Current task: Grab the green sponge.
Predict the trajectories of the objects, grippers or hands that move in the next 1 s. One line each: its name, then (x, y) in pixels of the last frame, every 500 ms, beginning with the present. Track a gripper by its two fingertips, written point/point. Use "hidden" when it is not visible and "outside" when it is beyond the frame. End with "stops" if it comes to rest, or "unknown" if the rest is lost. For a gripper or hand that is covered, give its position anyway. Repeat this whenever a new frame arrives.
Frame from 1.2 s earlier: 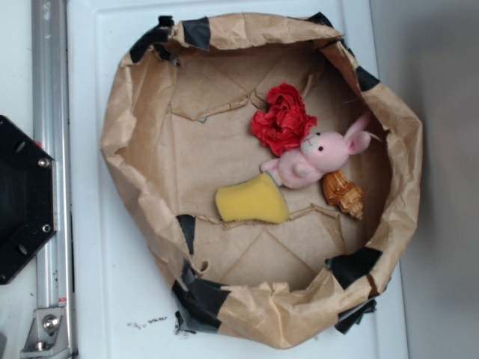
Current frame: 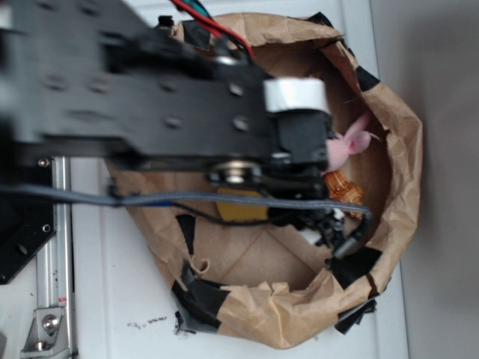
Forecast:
yellow and green sponge: (253, 200) (247, 203) (228, 209)
robot's right gripper: (253, 127)/(312, 179) (258, 161)/(300, 208) (244, 177)/(275, 218)

